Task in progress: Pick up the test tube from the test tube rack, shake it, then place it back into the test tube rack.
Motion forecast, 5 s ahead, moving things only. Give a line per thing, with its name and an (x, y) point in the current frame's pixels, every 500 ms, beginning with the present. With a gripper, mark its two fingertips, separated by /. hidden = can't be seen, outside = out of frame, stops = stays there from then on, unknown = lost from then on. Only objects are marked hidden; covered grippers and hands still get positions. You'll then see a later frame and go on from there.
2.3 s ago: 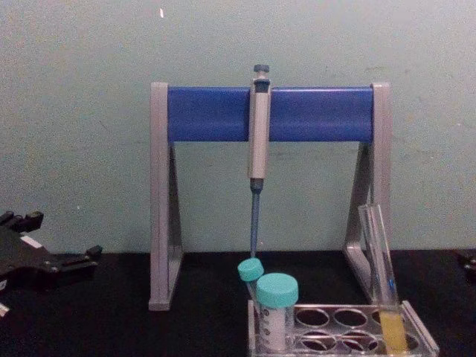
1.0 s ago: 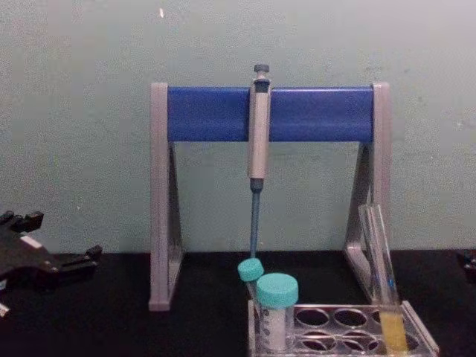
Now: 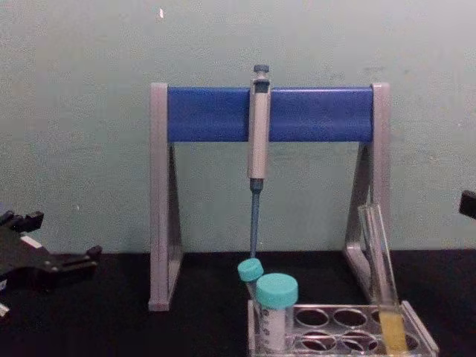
glass test tube with yellow liquid: (384, 286) (384, 286) (384, 286) (384, 286) (384, 286) (384, 286) (386, 286) (388, 285) (391, 285) stops
robot's right gripper: (467, 199)/outside (427, 213)/(465, 176) (381, 248)/(416, 215) (370, 260)/(401, 231) (359, 272)/(388, 242) (355, 275)/(384, 246) (354, 275)/(384, 246) (356, 273)/(382, 247) (363, 265)/(376, 253) (367, 262)/(375, 255) (368, 262)/(375, 255)

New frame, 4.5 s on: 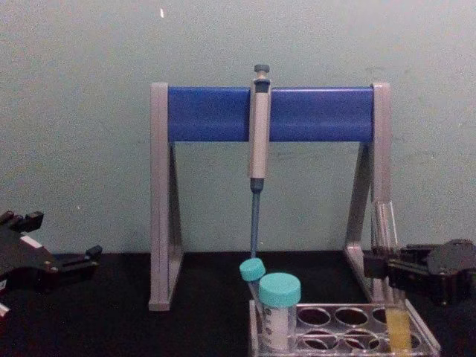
glass test tube with yellow liquid: (393, 284) (393, 283) (390, 271) (400, 234) (392, 182) (382, 140) (379, 146) (419, 163) (418, 146) (389, 142) (412, 170)
robot's right gripper: (367, 262)/(375, 255) (368, 262)/(375, 255) (366, 247)/(372, 238) (376, 197)/(382, 189) (389, 117)/(398, 111) (362, 105)/(371, 100) (356, 101)/(363, 97) (412, 135)/(419, 128) (401, 103)/(410, 97) (369, 88)/(376, 87) (391, 136)/(396, 133)

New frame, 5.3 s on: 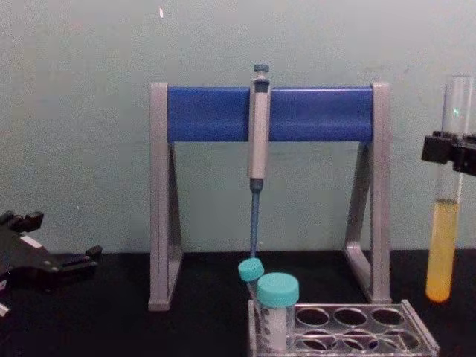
glass test tube with yellow liquid: (449, 189) (407, 173) (373, 175) (373, 181) (381, 171) (389, 161) (399, 162) (414, 179) (415, 195) (412, 212) (409, 229)
robot's right gripper: (426, 144)/(433, 139) (385, 135)/(393, 130) (345, 124)/(352, 120) (372, 160)/(377, 155) (426, 154)/(433, 149) (399, 127)/(407, 124) (371, 109)/(377, 107) (392, 133)/(398, 130) (393, 150)/(399, 145) (390, 171)/(396, 165) (385, 184)/(391, 179)

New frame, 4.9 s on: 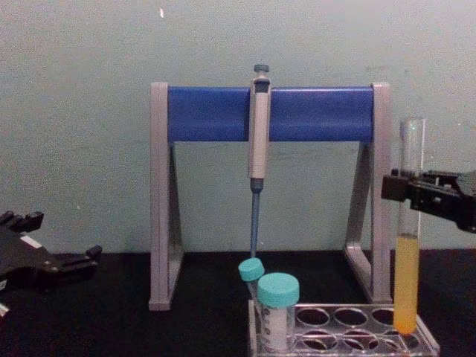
glass test tube with yellow liquid: (409, 226) (407, 240) (405, 257) (402, 267) (399, 277) (398, 284) (397, 285) (397, 286) (387, 285) stops
robot's right gripper: (386, 183)/(392, 177) (384, 195)/(390, 190) (380, 214)/(386, 208) (377, 240)/(383, 233) (374, 252)/(380, 245) (374, 261)/(380, 254) (372, 264)/(378, 257) (373, 264)/(379, 257) (369, 267)/(379, 256) (362, 274)/(385, 249) (362, 275)/(387, 247)

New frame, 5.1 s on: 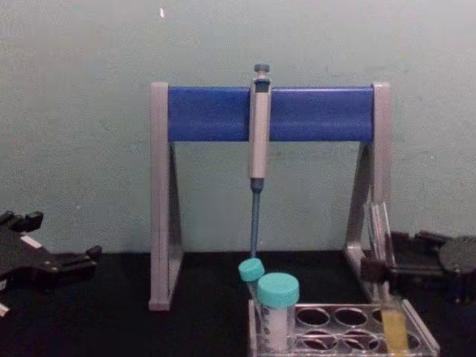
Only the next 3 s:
robot's right gripper: (363, 268)/(389, 239) (416, 147)/(461, 119) (467, 193)/outside (452, 251)/outside (452, 249)/outside stops

